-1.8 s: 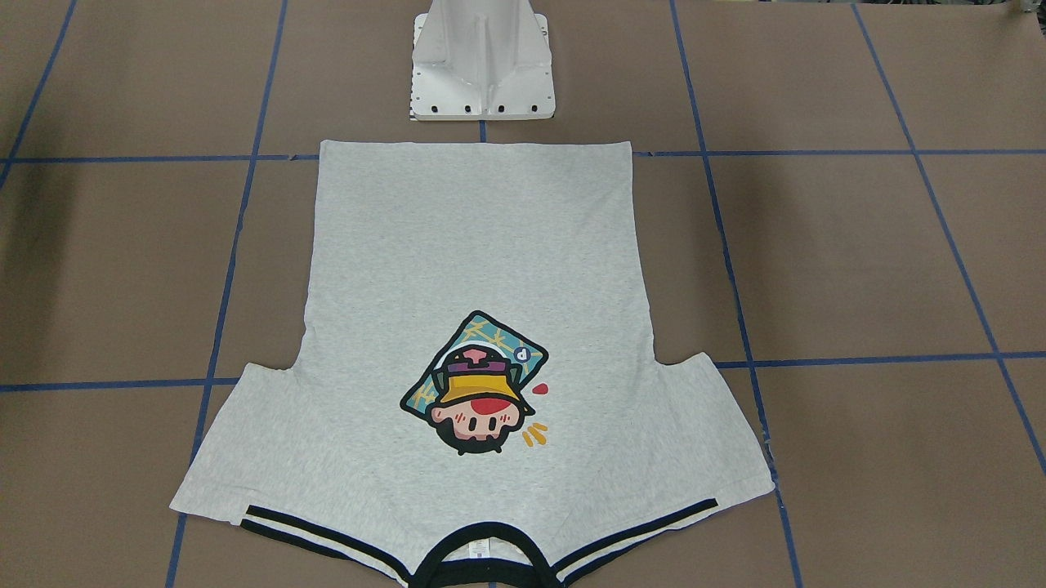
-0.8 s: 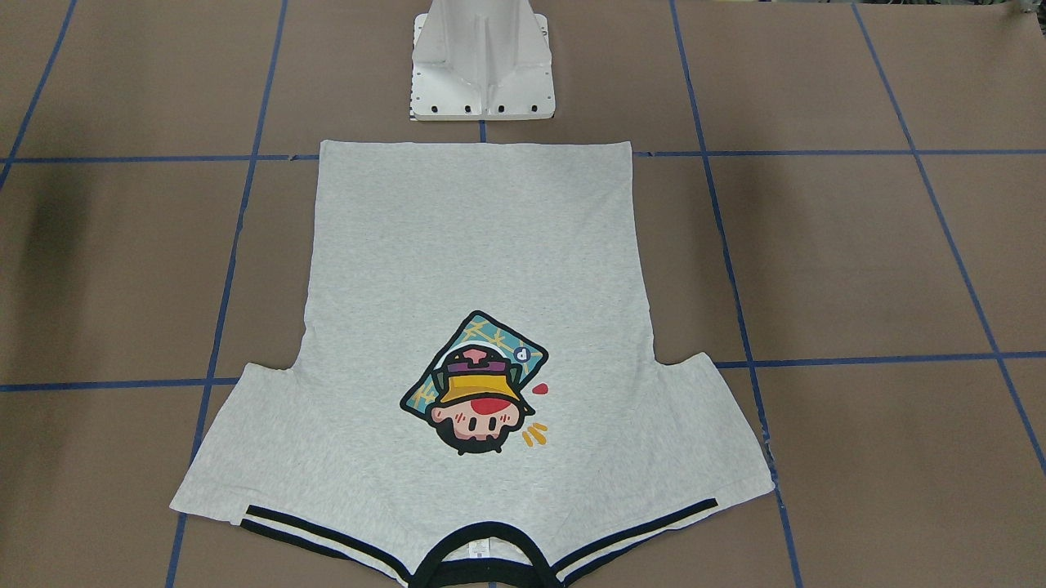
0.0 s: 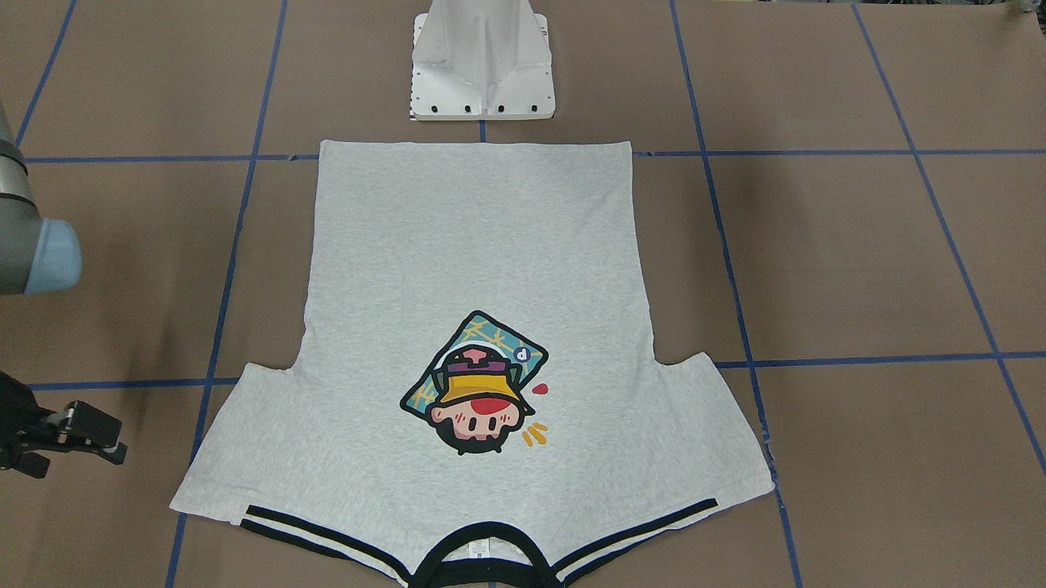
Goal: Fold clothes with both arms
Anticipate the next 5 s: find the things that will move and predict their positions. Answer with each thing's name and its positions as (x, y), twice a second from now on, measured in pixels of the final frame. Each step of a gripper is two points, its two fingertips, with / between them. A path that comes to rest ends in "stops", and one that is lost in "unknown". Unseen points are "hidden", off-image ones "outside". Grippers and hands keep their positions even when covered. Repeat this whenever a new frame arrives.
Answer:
robot's left gripper: outside outside outside outside outside outside outside outside outside outside/(1036, 184) (1006, 282)/(942, 263)
robot's right gripper: (119, 456)/(47, 469) (166, 504)/(104, 504) (185, 507)/(126, 500) (201, 516)/(148, 509) (200, 512)/(158, 507) (188, 511)/(182, 510) (262, 484)/(261, 484) (333, 494)/(333, 493) (339, 529)/(335, 528) (384, 516)/(340, 505) (328, 442)/(271, 435)

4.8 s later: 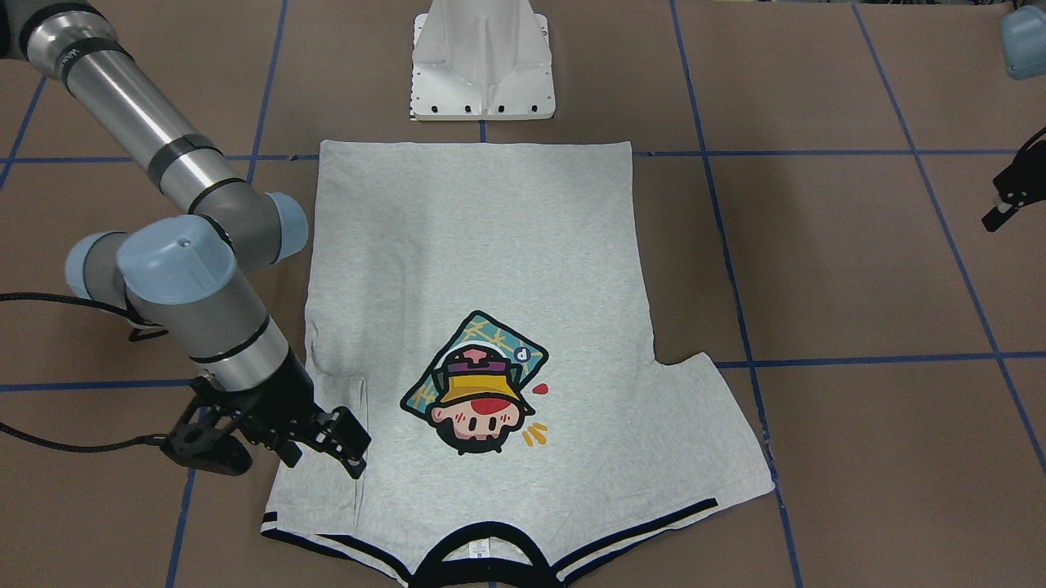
robot's left gripper: outside/(991, 224) (909, 328)/(852, 312) (831, 397)/(778, 389) (792, 461)/(742, 456) (780, 475)/(742, 473) (769, 474)/(747, 473) (752, 486)/(750, 486) (698, 474)/(697, 473) (628, 473)/(626, 472) (622, 487)/(619, 487) (609, 455)/(580, 452)
robot's right gripper: (364, 478)/(305, 468) (277, 389)/(225, 386) (208, 349)/(160, 348) (191, 343)/(144, 343) (186, 340)/(138, 342) (184, 342)/(135, 344) (179, 350)/(129, 351) (170, 362)/(120, 360) (172, 367)/(121, 365) (172, 376)/(121, 373) (205, 366)/(151, 361)

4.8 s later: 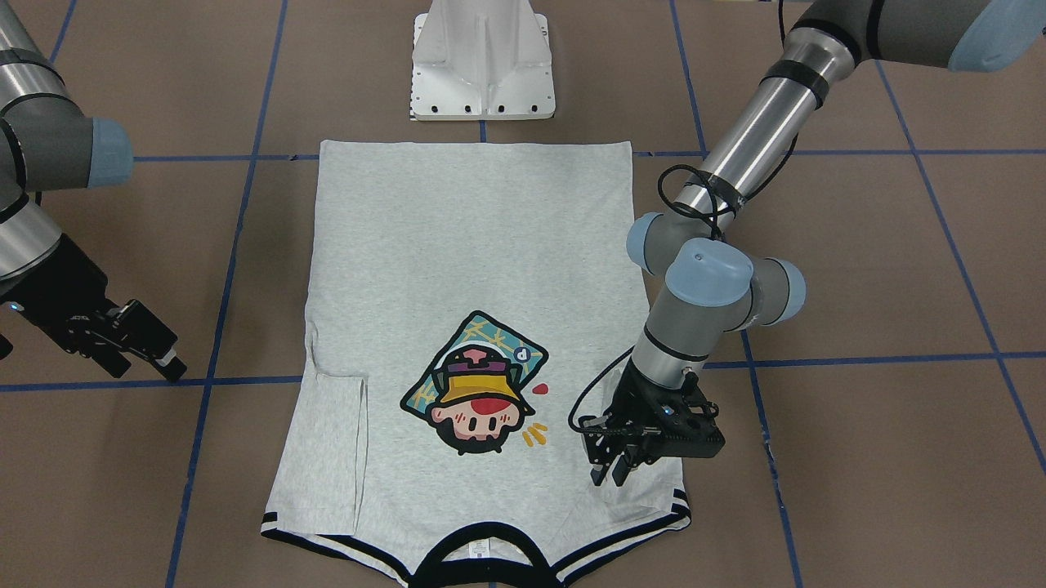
robot's left gripper: (613, 481)/(600, 481) (614, 380)/(578, 371) (653, 283)/(613, 269) (678, 248)/(637, 232) (685, 245)/(643, 229) (687, 247)/(644, 232) (687, 248)/(645, 232) (687, 249)/(644, 234) (688, 249)/(645, 235) (682, 243)/(641, 231) (643, 181)/(608, 176)
robot's right gripper: (180, 377)/(128, 373) (266, 312)/(208, 303) (348, 191)/(298, 178) (370, 143)/(328, 127) (365, 155)/(329, 135) (358, 161)/(324, 140) (350, 163)/(318, 143) (345, 161)/(315, 142) (334, 153)/(326, 147) (331, 142)/(329, 142) (325, 133)/(324, 132)

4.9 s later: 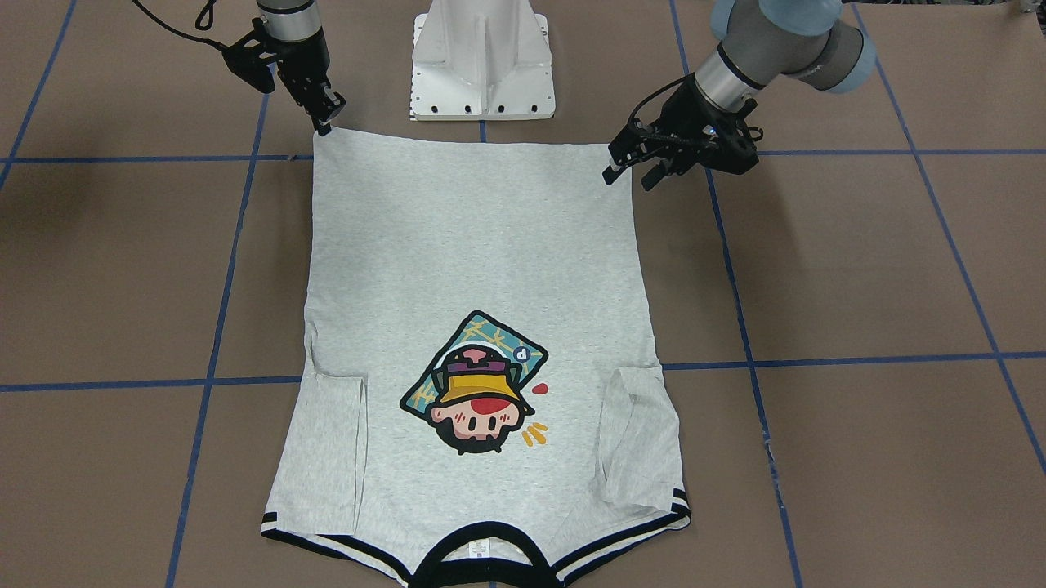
grey cartoon-print T-shirt: (477, 359) (477, 359) (477, 358) (477, 358) (477, 358) (478, 351) (479, 341) (480, 331) (480, 330) (479, 329) (480, 363)
robot's left gripper: (643, 192)/(607, 185) (653, 150)/(621, 154) (639, 143)/(611, 152) (637, 140)/(610, 150) (634, 141)/(612, 149) (622, 147)/(622, 147) (617, 116)/(616, 116) (621, 85)/(620, 85) (618, 64)/(617, 64) (626, 103)/(625, 103) (637, 219)/(636, 219)
robot's right gripper: (325, 134)/(324, 134) (328, 128)/(326, 127) (327, 128)/(325, 127) (327, 128)/(326, 128) (327, 129)/(326, 129) (327, 131)/(326, 130) (328, 119)/(327, 118) (330, 91)/(329, 90) (323, 67)/(321, 66) (320, 104)/(318, 104) (311, 208)/(310, 207)

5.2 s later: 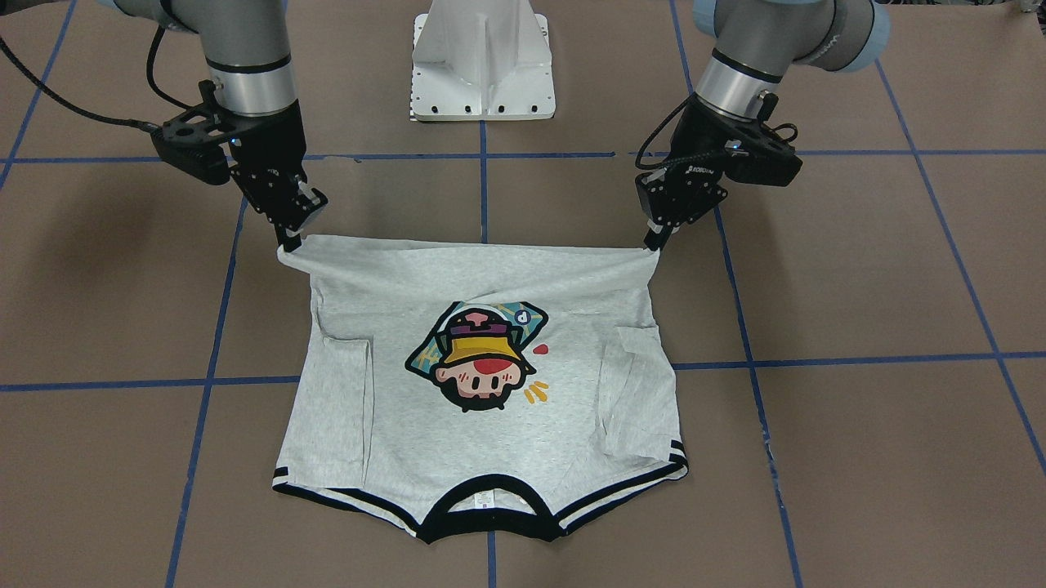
grey cartoon-print T-shirt: (481, 384) (481, 393) (482, 402) (482, 404) (482, 406) (483, 407) (484, 407) (484, 407) (484, 407) (483, 404) (477, 389)
robot's left gripper: (652, 251)/(651, 251) (670, 312)/(669, 312) (681, 365)/(680, 365) (685, 411)/(684, 411) (693, 425)/(692, 425) (698, 428)/(697, 428) (709, 430)/(691, 434) (723, 430)/(690, 437) stops
robot's right gripper: (292, 251)/(290, 250) (267, 328)/(266, 327) (276, 410)/(274, 409) (267, 451)/(265, 450) (262, 475)/(261, 474) (275, 469)/(274, 468) (294, 469)/(279, 457) (332, 390)/(287, 363) (326, 320)/(286, 296) (326, 316)/(289, 292) (328, 316)/(306, 302)

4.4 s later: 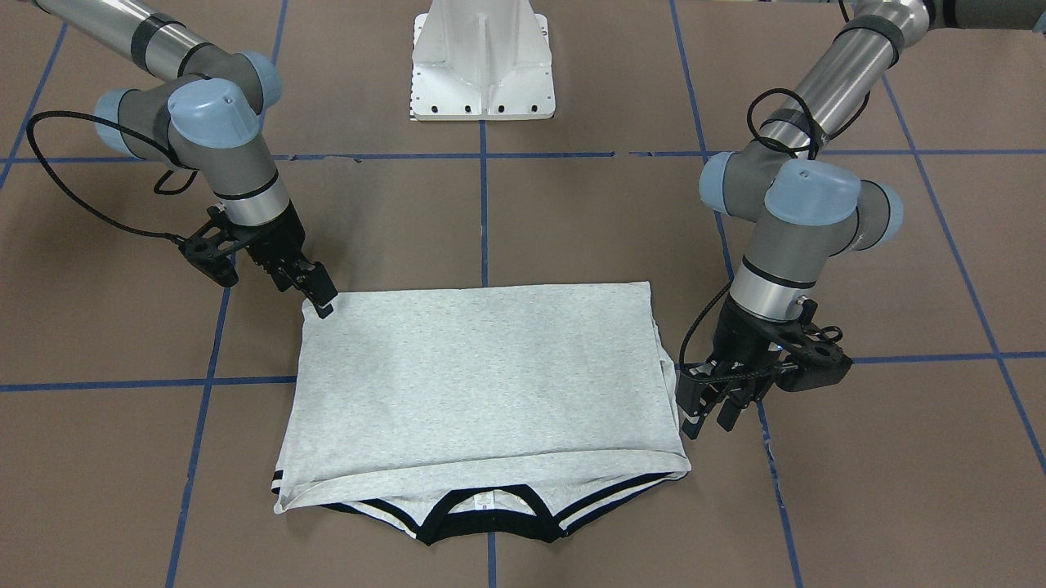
grey cartoon-print T-shirt: (484, 407) (478, 393) (473, 379) (468, 364) (451, 323) (435, 280) (419, 238) stops
robot's left gripper: (722, 428)/(689, 435) (723, 428)/(690, 434) (724, 428)/(692, 434) (718, 423)/(685, 429) (710, 386)/(679, 388) (668, 292)/(641, 292) (626, 223)/(598, 229) (610, 209)/(582, 220) (610, 219)/(584, 230) (604, 231)/(580, 241) (605, 242)/(586, 250)
robot's right gripper: (326, 315)/(289, 291) (329, 317)/(299, 298) (324, 308)/(323, 307) (327, 227)/(326, 227) (334, 101)/(333, 100) (341, 46)/(331, 40) (332, 91)/(289, 65) (304, 163)/(255, 136) (301, 179)/(252, 152) (303, 183)/(254, 155) (307, 187)/(259, 159)

